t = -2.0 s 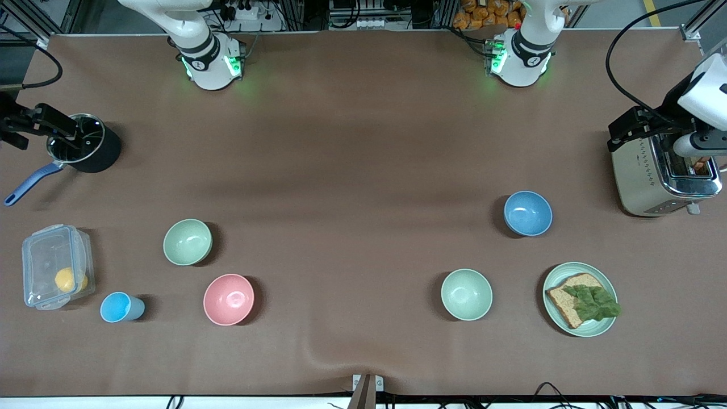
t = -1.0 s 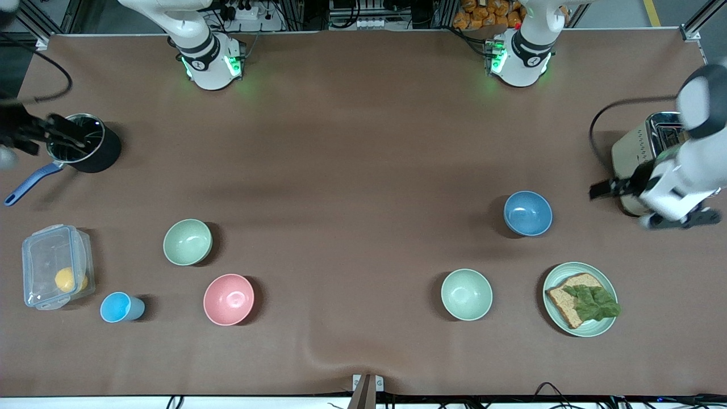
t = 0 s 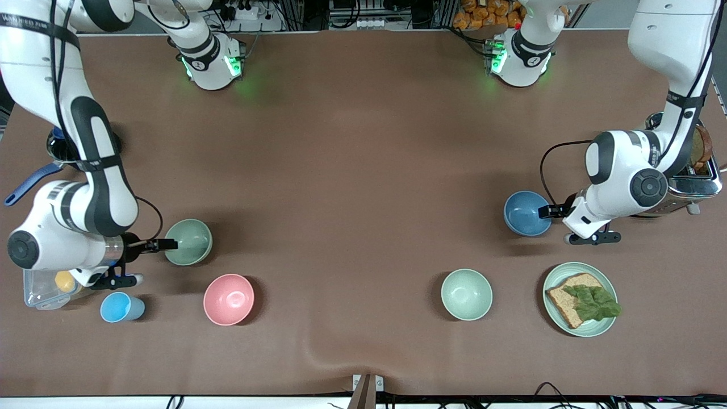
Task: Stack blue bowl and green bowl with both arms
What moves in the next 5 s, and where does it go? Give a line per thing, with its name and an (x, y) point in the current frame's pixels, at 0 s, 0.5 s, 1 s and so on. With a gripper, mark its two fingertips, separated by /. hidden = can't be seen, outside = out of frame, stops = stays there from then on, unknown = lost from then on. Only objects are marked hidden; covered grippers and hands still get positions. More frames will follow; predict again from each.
green bowl: (187, 242) (188, 242) (193, 242) (206, 237) (270, 231) (318, 225) (365, 218) (357, 220) (348, 221) stops
blue bowl: (528, 214) (528, 215) (525, 228) (516, 228) (497, 227) (489, 225) (480, 224) (471, 223) (464, 223) (457, 223) (431, 221)
robot's left gripper: (543, 216)/(570, 214) (545, 217)/(552, 216) (548, 231)/(550, 231) (540, 229)/(542, 229) (518, 226)/(520, 225) (504, 223)/(506, 222) (501, 222)/(503, 222) (490, 220)/(492, 220) (485, 219)/(487, 219) (482, 221)/(484, 221) (451, 217)/(453, 216)
robot's right gripper: (148, 249)/(176, 246) (165, 248)/(184, 246) (176, 247)/(177, 247) (188, 241)/(189, 241) (256, 231)/(258, 231) (328, 222)/(330, 223) (350, 212)/(351, 212) (337, 215)/(338, 216) (330, 213)/(331, 214) (306, 204)/(324, 220) (286, 215)/(299, 243)

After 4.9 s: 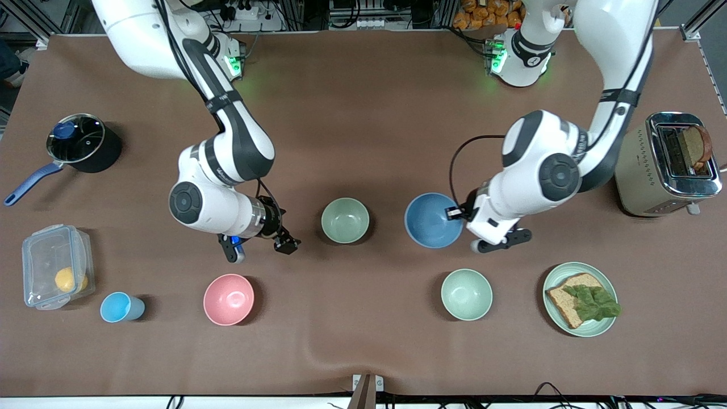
blue bowl: (434, 220) (403, 224) (378, 227) (361, 230) (349, 235) (343, 235) (339, 231) (339, 226) (344, 221) stops
robot's left gripper: (454, 217)/(456, 216) (420, 219)/(421, 218) (392, 220)/(394, 220) (381, 223)/(382, 222) (367, 227)/(368, 227) (362, 227)/(363, 226) (355, 221)/(357, 220) (358, 220)/(359, 219) (362, 212)/(364, 211) stops
robot's right gripper: (284, 214)/(298, 242) (298, 221)/(307, 250) (306, 222)/(315, 250) stops

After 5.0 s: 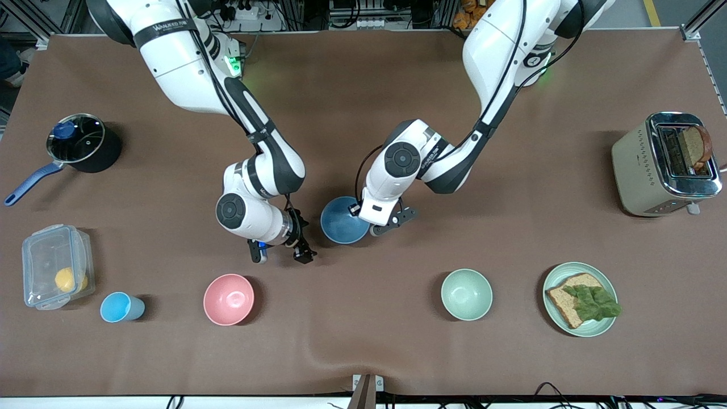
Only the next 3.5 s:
robot's left gripper: (364, 213)/(365, 212) (362, 211)/(363, 211) (353, 213)/(366, 206) (380, 233)/(408, 215) (503, 211)/(542, 197) (567, 186)/(613, 176) (588, 175)/(635, 168) (598, 163)/(646, 158)
robot's right gripper: (307, 226)/(315, 253) (314, 224)/(321, 252) (314, 224)/(321, 252) (314, 224)/(321, 252) (286, 228)/(302, 253) (187, 234)/(215, 250) (97, 193)/(136, 198) (64, 153)/(109, 155)

